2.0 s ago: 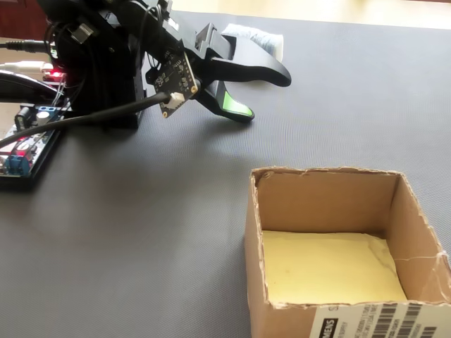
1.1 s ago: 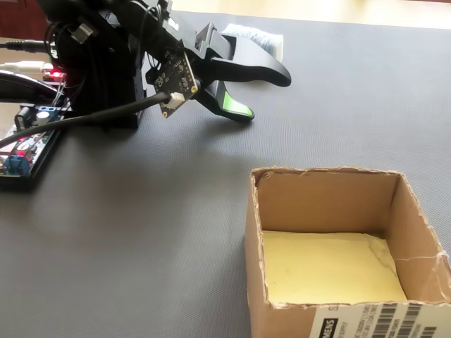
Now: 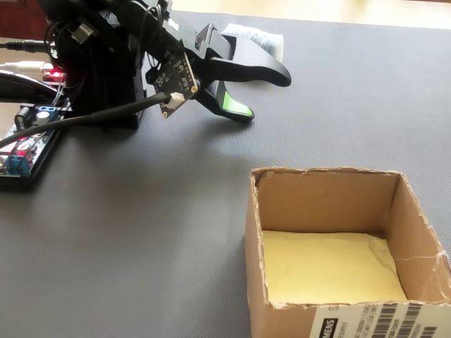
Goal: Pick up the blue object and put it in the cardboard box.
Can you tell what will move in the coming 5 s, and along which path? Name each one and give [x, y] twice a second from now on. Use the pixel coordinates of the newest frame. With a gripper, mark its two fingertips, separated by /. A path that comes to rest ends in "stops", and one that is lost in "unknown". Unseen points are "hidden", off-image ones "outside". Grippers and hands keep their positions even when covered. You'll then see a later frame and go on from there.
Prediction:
black robot gripper: [252, 118]/[288, 83] [252, 118]/[288, 83] [252, 118]/[288, 83] [252, 118]/[288, 83] [252, 118]/[288, 83] [252, 118]/[288, 83] [252, 118]/[288, 83] [245, 99]/[277, 57] [240, 80]/[267, 37] [235, 58]/[259, 20] [233, 69]/[261, 29]

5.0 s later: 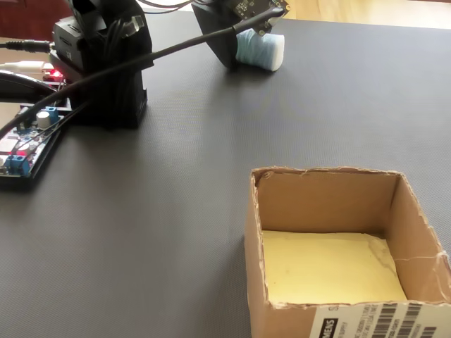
light blue yarn spool: [253, 47] [263, 50] [274, 59] [301, 56] [336, 85] [351, 162] [365, 240] [373, 287] stops
black robot gripper: [233, 69]/[261, 29] [248, 67]/[271, 34] [264, 76]/[286, 43] [292, 75]/[321, 41] [316, 89]/[362, 53] [326, 98]/[369, 57] [336, 106]/[376, 60] [336, 84]/[371, 32] [269, 115]/[306, 76] [252, 126]/[288, 89] [252, 126]/[288, 89]

